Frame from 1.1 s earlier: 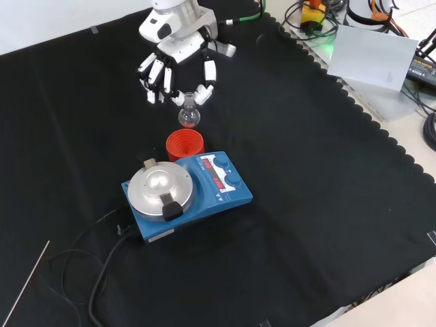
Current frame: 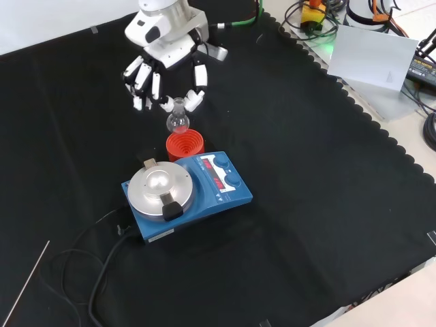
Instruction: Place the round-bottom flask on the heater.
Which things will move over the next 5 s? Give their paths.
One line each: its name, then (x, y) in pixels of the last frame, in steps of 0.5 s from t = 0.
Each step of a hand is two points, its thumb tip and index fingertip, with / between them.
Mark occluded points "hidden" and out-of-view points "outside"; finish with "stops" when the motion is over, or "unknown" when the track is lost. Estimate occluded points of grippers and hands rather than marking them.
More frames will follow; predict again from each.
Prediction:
clear glass round-bottom flask: (178, 118) (169, 134) (164, 153) (162, 160) (161, 165) (160, 167) (161, 170) (161, 172) (160, 173) stops
white five-fingered robot hand: (187, 106)/(170, 107) (178, 121)/(161, 123) (174, 140)/(156, 143) (171, 148)/(154, 151) (169, 153)/(152, 156) (168, 155)/(151, 158) (170, 158)/(153, 161) (170, 161)/(153, 163) (170, 163)/(154, 165) (171, 165)/(155, 166) (168, 164)/(151, 167)

